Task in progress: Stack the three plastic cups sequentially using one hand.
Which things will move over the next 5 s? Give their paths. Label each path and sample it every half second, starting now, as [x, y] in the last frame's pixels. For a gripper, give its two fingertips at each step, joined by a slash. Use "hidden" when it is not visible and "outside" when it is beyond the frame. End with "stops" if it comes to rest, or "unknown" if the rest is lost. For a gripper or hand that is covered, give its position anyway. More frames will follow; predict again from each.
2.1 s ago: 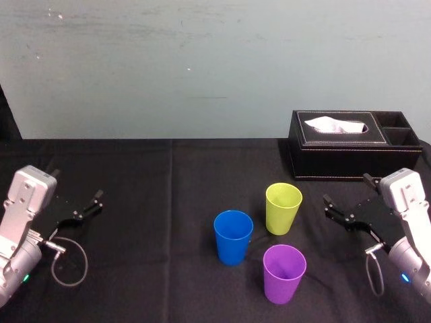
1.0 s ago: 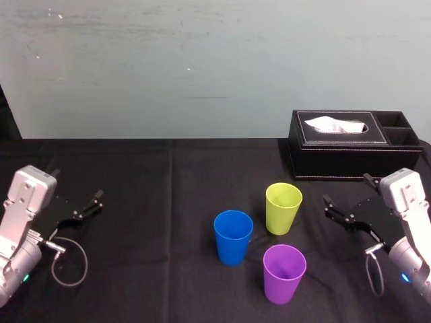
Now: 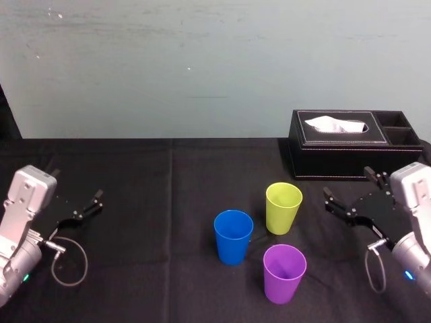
robot's right gripper: [327, 187]/[364, 169] [337, 214]/[374, 195] [333, 280]/[364, 253] [312, 306]/[341, 275] [294, 301]/[322, 269] [282, 295]/[310, 266] [272, 291]/[300, 262] [266, 284]/[295, 257] [262, 275]/[293, 251] [259, 273]/[289, 249] [257, 275]/[286, 250]

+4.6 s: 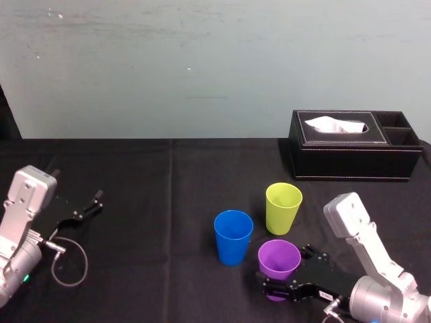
purple plastic cup: [279, 269] [280, 270] [281, 271] [280, 271] [279, 270] [279, 269] [277, 267] [279, 266] [281, 264] [280, 223] [261, 200]
robot's right gripper: [258, 274]/[288, 249] [257, 276]/[286, 251] [258, 281]/[288, 256] [258, 284]/[288, 259] [255, 284]/[285, 259] [258, 280]/[288, 256] [256, 277]/[287, 253] [257, 276]/[285, 254] [260, 273]/[282, 256] [258, 233]/[281, 215] [239, 205]/[262, 185]

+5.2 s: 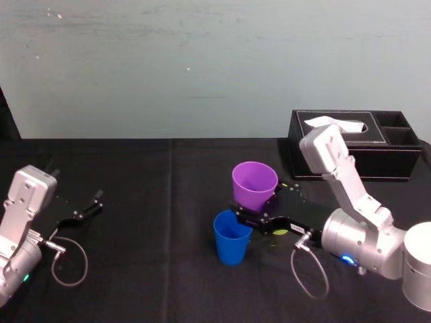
purple plastic cup: [253, 190] [243, 195] [236, 199] [233, 203] [233, 203] [233, 204] [233, 205] [234, 226] [235, 231] stops
robot's right gripper: [231, 202]/[254, 182] [221, 204]/[243, 186] [215, 209]/[236, 191] [212, 212]/[233, 194] [213, 212]/[234, 193] [213, 212]/[234, 194] [212, 213]/[233, 195] [209, 216]/[236, 193] [208, 217]/[238, 192] [213, 202]/[244, 177] [243, 201]/[275, 178]

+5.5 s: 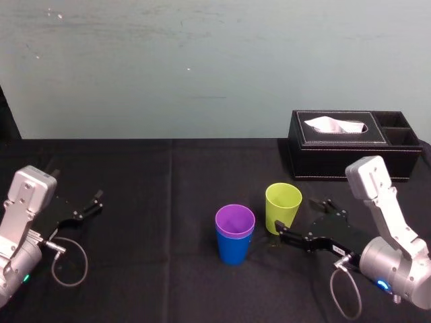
lime green plastic cup: [282, 208] [282, 208] [282, 208] [282, 208] [282, 208] [282, 208] [281, 207] [280, 207] [281, 207] [282, 206] [280, 194]
robot's right gripper: [277, 222]/[309, 202] [284, 229]/[316, 212] [279, 228]/[311, 211] [271, 222]/[303, 206] [265, 216]/[296, 201] [262, 214]/[294, 199] [259, 209]/[291, 194] [260, 209]/[291, 194] [262, 210]/[294, 195] [265, 208]/[289, 196] [263, 199]/[286, 187]

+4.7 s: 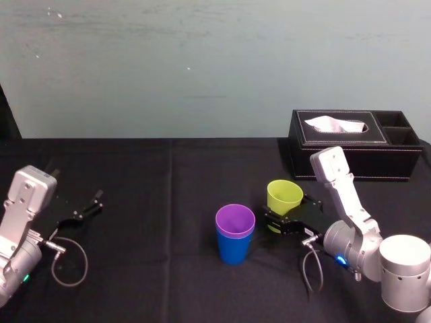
lime green plastic cup: [283, 205] [277, 186] [272, 166] [260, 176] [247, 190] [241, 199] [240, 201] [240, 200] [239, 198] [236, 200] [235, 203]
robot's right gripper: [265, 207]/[289, 197] [259, 190]/[283, 177] [251, 171]/[276, 155] [239, 181]/[263, 164] [225, 198]/[248, 180] [221, 206]/[244, 188] [220, 209]/[242, 189] [220, 207]/[243, 188] [220, 203]/[242, 184] [216, 206]/[238, 187] [216, 210]/[238, 191]

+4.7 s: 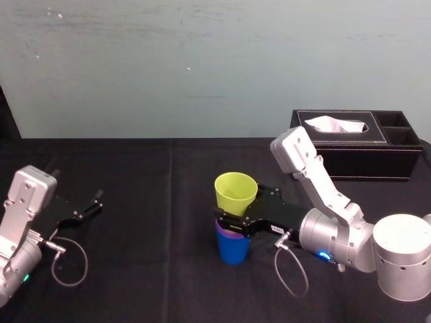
lime green plastic cup: [235, 201] [235, 203] [235, 210] [236, 227] stops
robot's right gripper: [216, 209]/[238, 189] [216, 212]/[238, 193] [214, 215]/[239, 192] [213, 217]/[242, 190] [226, 182]/[261, 159] [284, 185]/[323, 176] [289, 196]/[328, 188] stops

